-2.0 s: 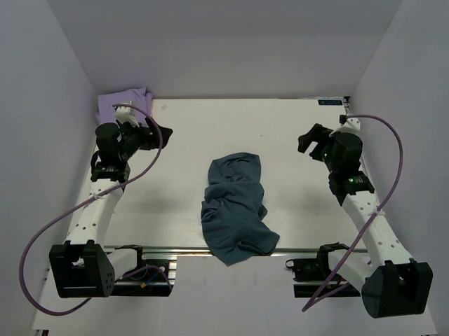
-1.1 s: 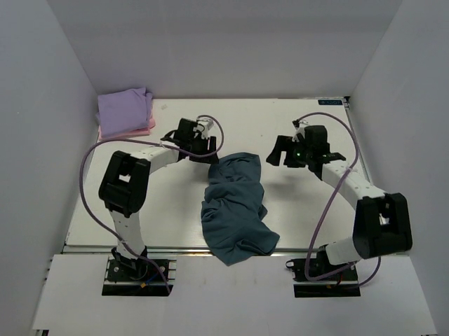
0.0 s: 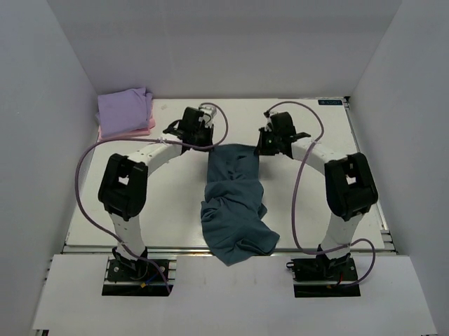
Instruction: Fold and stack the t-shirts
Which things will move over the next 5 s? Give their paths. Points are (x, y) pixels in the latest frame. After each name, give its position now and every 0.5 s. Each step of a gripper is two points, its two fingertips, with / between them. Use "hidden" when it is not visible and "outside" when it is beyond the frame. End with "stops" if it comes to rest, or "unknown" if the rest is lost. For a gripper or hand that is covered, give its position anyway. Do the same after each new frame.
dark teal t-shirt: (236, 205) (241, 132) (242, 83) (249, 107) (251, 139) (251, 171) (252, 176) stops
robot's left gripper: (213, 147)/(213, 147) (203, 65)/(203, 65) (188, 25)/(188, 25) (152, 25)/(152, 25) (192, 30)/(192, 30) (206, 105)/(214, 106) (193, 97)/(213, 99) (214, 168)/(233, 174) (221, 219)/(235, 229) (230, 233)/(234, 235) (233, 206)/(233, 206)
robot's right gripper: (255, 151)/(255, 151) (282, 55)/(282, 55) (321, 6)/(321, 6) outside (326, 5)/(326, 5) (260, 91)/(273, 89) (259, 99)/(281, 97) (282, 155)/(304, 160) (297, 174)/(318, 182) (300, 179)/(322, 188) (295, 192)/(314, 199)

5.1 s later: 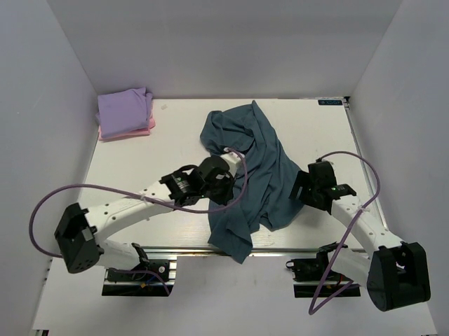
dark teal t-shirt: (252, 176) (252, 176) (252, 176) (251, 176) (250, 176) (250, 176) (250, 176) (250, 176) (250, 176) (251, 172) (252, 156)
robot's left gripper: (232, 196)/(232, 196) (225, 215)/(241, 228) (229, 231)/(239, 239) (219, 225)/(230, 232) (227, 227)/(233, 232) (232, 230)/(232, 230) (229, 204)/(229, 204) (225, 212)/(242, 224) (238, 214)/(241, 216) (237, 201)/(237, 201) (211, 157)/(211, 157)
robot's right gripper: (292, 196)/(311, 203) (288, 196)/(307, 202) (289, 195)/(309, 202) (289, 195)/(309, 202) (290, 194)/(309, 201) (290, 195)/(309, 202) (288, 203)/(308, 210) (287, 203)/(306, 210) (285, 204)/(304, 211) (291, 206)/(291, 206) (309, 154)/(309, 154)

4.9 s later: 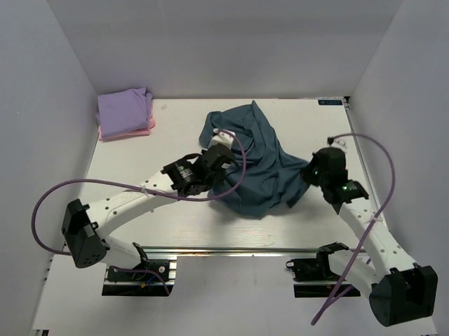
dark teal t-shirt: (253, 161) (249, 132) (250, 110) (260, 127) (238, 109) (238, 113) (241, 135) (241, 141) (241, 141) (242, 143) (242, 153)
robot's left gripper: (217, 170)/(217, 170) (167, 108)/(167, 108) (129, 54)/(129, 54) (179, 58)/(179, 58) (183, 57)/(183, 57) (172, 84)/(172, 84) (203, 168)/(222, 173) (197, 118)/(218, 119) (177, 135)/(196, 133) (178, 149)/(197, 146) (198, 197)/(217, 196)
robot's right gripper: (303, 171)/(303, 171) (353, 95)/(353, 95) (411, 37)/(411, 37) (389, 20)/(389, 20) (298, 42)/(298, 42) (307, 54)/(307, 54) (309, 125)/(330, 131) (273, 149)/(293, 152) (251, 174)/(269, 176) (267, 170)/(284, 178) (292, 143)/(308, 152)

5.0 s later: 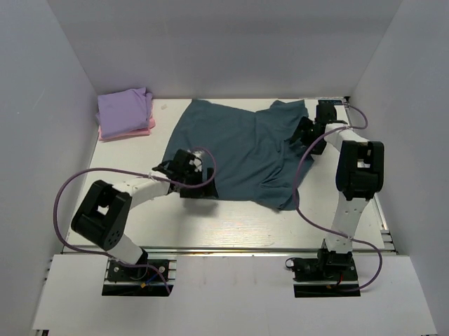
dark teal t-shirt: (242, 153) (239, 155) (237, 156) (237, 156) (238, 156) (239, 153) (239, 141) (246, 132) (256, 134) (258, 150) (246, 193)
robot's left gripper: (198, 197)/(217, 196) (174, 190)/(197, 188) (142, 204)/(162, 194) (163, 199)/(163, 199) (167, 194)/(167, 194) (166, 197)/(166, 197) (163, 187)/(163, 187) (133, 89)/(133, 89) (75, 45)/(75, 45) (116, 55)/(116, 55) (169, 127)/(188, 124)
robot's right gripper: (292, 143)/(308, 152) (299, 131)/(318, 137) (292, 156)/(311, 162) (292, 163)/(312, 169) (283, 199)/(301, 205) (275, 204)/(285, 207) (288, 181)/(288, 181) (335, 86)/(335, 86) (412, 61)/(412, 61) (376, 34)/(376, 34) (270, 113)/(289, 109)

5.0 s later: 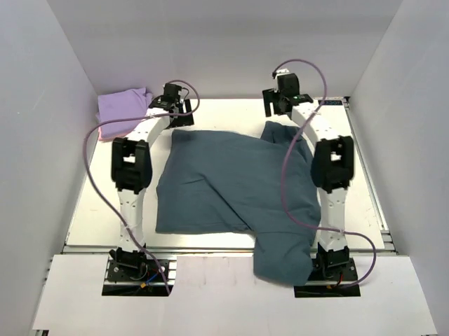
dark teal t-shirt: (246, 193) (244, 189) (244, 189) (244, 187) (243, 174) (243, 174) (242, 174) (244, 164) (247, 148) stops
robot's left gripper: (168, 126)/(188, 123) (165, 123)/(186, 120) (168, 178)/(188, 171) (166, 197)/(186, 190) (160, 200)/(180, 192) (163, 191)/(183, 184) (157, 206)/(178, 197) (167, 191)/(175, 188) (161, 188)/(179, 182) (157, 188)/(169, 183) (166, 182)/(166, 182)
robot's right gripper: (270, 111)/(290, 107) (277, 116)/(298, 115) (286, 169)/(306, 173) (288, 183)/(308, 190) (288, 157)/(305, 165) (288, 155)/(306, 160) (282, 190)/(301, 195) (280, 171)/(299, 179) (289, 147)/(308, 154) (290, 170)/(310, 177) (291, 174)/(311, 180)

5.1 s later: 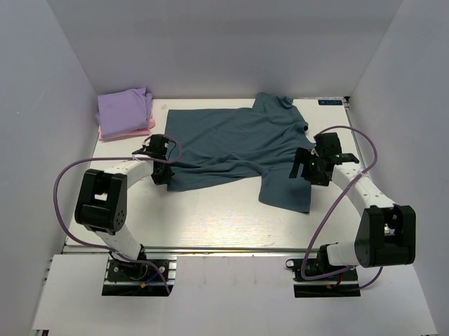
dark teal t-shirt: (247, 148) (247, 148) (247, 148) (245, 145) (241, 138) (250, 136) (282, 138) (334, 178) (326, 196) (313, 195) (269, 192)
robot's left gripper: (167, 182)/(167, 182) (163, 165)/(163, 165) (166, 161)/(166, 161) (170, 152)/(170, 152) (166, 146)/(166, 146) (145, 141)/(145, 141) (120, 95)/(120, 95) (141, 105)/(147, 103) (182, 151)/(201, 147) (188, 155)/(206, 152) (176, 164)/(196, 161)
robot's right gripper: (290, 176)/(311, 182) (293, 192)/(313, 200) (292, 206)/(312, 215) (295, 210)/(295, 210) (309, 145)/(309, 145) (354, 110)/(354, 110) (385, 75)/(385, 75) (390, 94)/(390, 94) (324, 157)/(324, 157) (296, 207)/(296, 207) (216, 176)/(216, 176)

